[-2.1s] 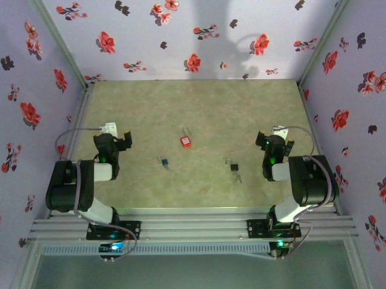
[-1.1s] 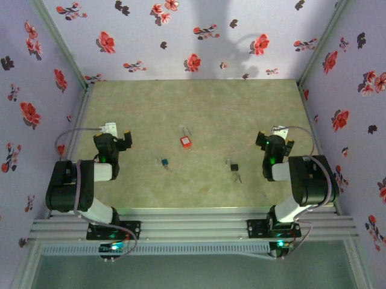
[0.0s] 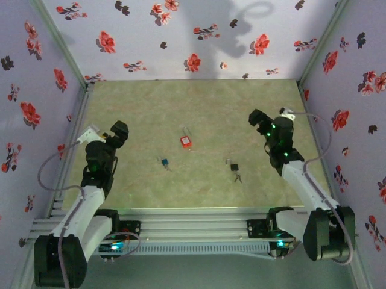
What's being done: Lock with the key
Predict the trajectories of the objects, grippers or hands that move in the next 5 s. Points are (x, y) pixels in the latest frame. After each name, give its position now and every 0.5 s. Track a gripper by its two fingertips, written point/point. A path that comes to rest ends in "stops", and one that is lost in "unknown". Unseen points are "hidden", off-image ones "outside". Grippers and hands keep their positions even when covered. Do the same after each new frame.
robot's left gripper: (106, 133)/(120, 121) (131, 140)/(148, 129) (137, 153)/(157, 146) (140, 153)/(160, 145) (139, 154)/(159, 145) (142, 153)/(161, 145) stops
robot's right gripper: (257, 112)/(273, 123) (224, 132)/(245, 135) (228, 154)/(248, 154) (234, 167)/(250, 167) (233, 168)/(247, 168) (232, 169)/(245, 169) (230, 169)/(242, 169) (230, 168)/(241, 168) (231, 168)/(240, 167) (231, 167)/(238, 167) (227, 168)/(233, 168)

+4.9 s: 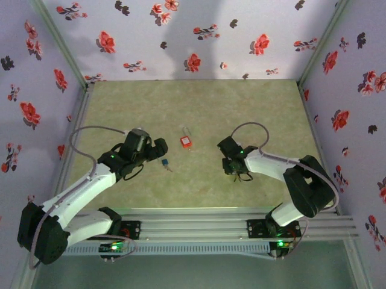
black padlock: hidden (218, 168) (210, 169) (209, 169) (208, 170) stops
silver keys on ring: (237, 177) (227, 178) hidden hidden hidden hidden hidden hidden hidden hidden (207, 181)
robot's left gripper: (143, 153)/(163, 145) (154, 155)/(172, 147) (174, 160)/(191, 152) (191, 160)/(204, 153) (198, 159)/(206, 154) (199, 164)/(206, 159) (204, 163)/(208, 160) (205, 162)/(207, 161) (206, 162)/(208, 161) (207, 162)/(207, 161) (205, 164)/(205, 164)
robot's right gripper: (230, 168)/(236, 167) (219, 169)/(225, 168) (211, 171)/(216, 170) (209, 172)/(214, 170) stops

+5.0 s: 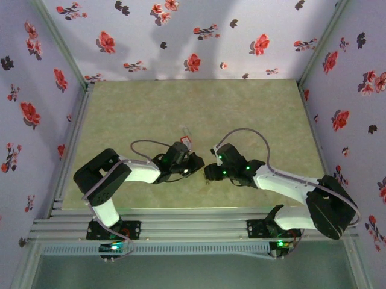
black padlock: (206, 171) (205, 172) (205, 172) (205, 172) (204, 172) (203, 173) (201, 177) (199, 181) stops
silver keys on ring: (207, 181) hidden hidden hidden hidden (207, 182) (205, 186) (203, 189) stops
robot's left gripper: (205, 164)/(205, 164) (204, 163)/(205, 163) (204, 163)/(205, 162) (204, 163)/(204, 162) (203, 162)/(204, 161) (201, 161)/(202, 161) (198, 166)/(199, 166) (199, 169)/(199, 169) stops
robot's right gripper: (207, 171)/(215, 168) (205, 172)/(213, 169) (205, 174)/(211, 172) (205, 174)/(210, 172) (205, 173)/(208, 172) (204, 173)/(206, 172) (201, 179)/(201, 178) (201, 182)/(201, 182) stops

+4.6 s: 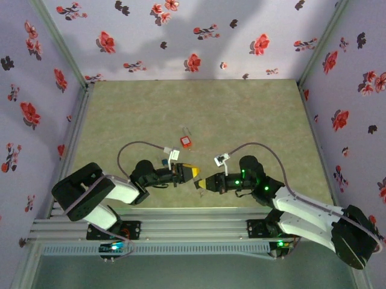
black padlock: (198, 183) (199, 181) (200, 179) (200, 176) (201, 173) (201, 173) (201, 174) (201, 174) (200, 173) (197, 170) (194, 167)
silver keys on ring: (201, 192) (203, 190) (205, 188) (204, 185) (204, 181) (204, 182) (204, 183) (204, 184) (203, 182) (201, 179) (198, 175)
robot's left gripper: (200, 170)/(200, 170) (201, 170)/(202, 170) (203, 168)/(203, 168) (203, 166)/(203, 167) (205, 161)/(205, 161) (208, 160)/(208, 160) (208, 162)/(208, 162) (207, 164)/(207, 164) (205, 161)/(205, 161) (201, 165)/(201, 165) (194, 160)/(194, 160)
robot's right gripper: (200, 183)/(200, 183) (201, 182)/(201, 182) (202, 179)/(203, 178) (202, 176)/(202, 176) (203, 173)/(203, 173) (204, 172)/(205, 172) (205, 173)/(205, 173) (204, 174)/(205, 174) (204, 173)/(204, 172) (204, 165)/(205, 163) (207, 156)/(212, 154)

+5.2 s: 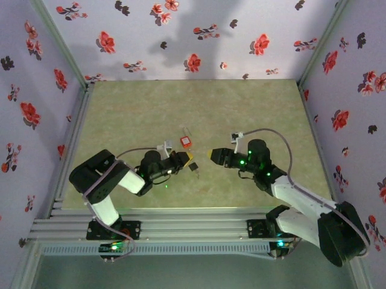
black padlock: (192, 166) (193, 158) (193, 151) (193, 149) (193, 149) (193, 149) (194, 149) (195, 150) stops
silver keys on ring: (197, 174) (199, 165) (200, 157) (200, 155) (200, 155) (200, 155) (201, 156) (201, 156) stops
robot's left gripper: (192, 156)/(192, 155) (190, 146)/(190, 145) (190, 142)/(190, 142) (190, 140)/(190, 140) (190, 140)/(190, 140) (190, 140)/(191, 140) (191, 140)/(191, 140) (193, 141)/(193, 141) (193, 141)/(193, 141) (194, 142)/(194, 141) (196, 142)/(196, 142)
robot's right gripper: (208, 153)/(213, 153) (207, 148)/(210, 150) (204, 149)/(206, 153) (202, 150)/(203, 154) (204, 153)/(206, 157) (202, 156)/(204, 159) (203, 154)/(205, 157) stops

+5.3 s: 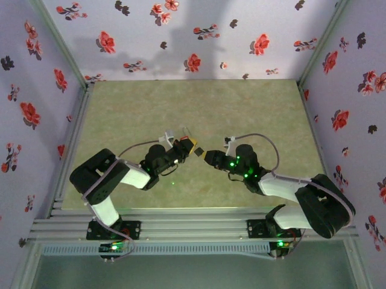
black padlock: (198, 151) (198, 150) (198, 150) (199, 150) (201, 152) (203, 153) (203, 150) (200, 145) (205, 147) (212, 150) (215, 152)
silver keys on ring: (204, 157) (204, 158) (203, 158) (204, 159) (206, 160) (209, 161) (213, 161) (219, 162) (230, 156) (236, 155) (238, 155)
robot's left gripper: (196, 142)/(196, 141) (196, 141)/(196, 140) (196, 141)/(196, 140) (196, 140)/(196, 140) (198, 142)/(198, 141) (200, 143)/(201, 142) (201, 141)/(201, 141) (195, 136)/(195, 135) (203, 138)/(203, 138) (213, 141)/(213, 141) (215, 143)/(216, 143)
robot's right gripper: (203, 155)/(205, 156) (202, 154)/(204, 154) (203, 154)/(204, 154) (204, 154)/(204, 154) (207, 156)/(207, 156) (209, 158)/(209, 158) (212, 159)/(212, 159) (221, 159)/(221, 159) (233, 149)/(233, 149) (237, 147)/(237, 147) (239, 146)/(239, 146)

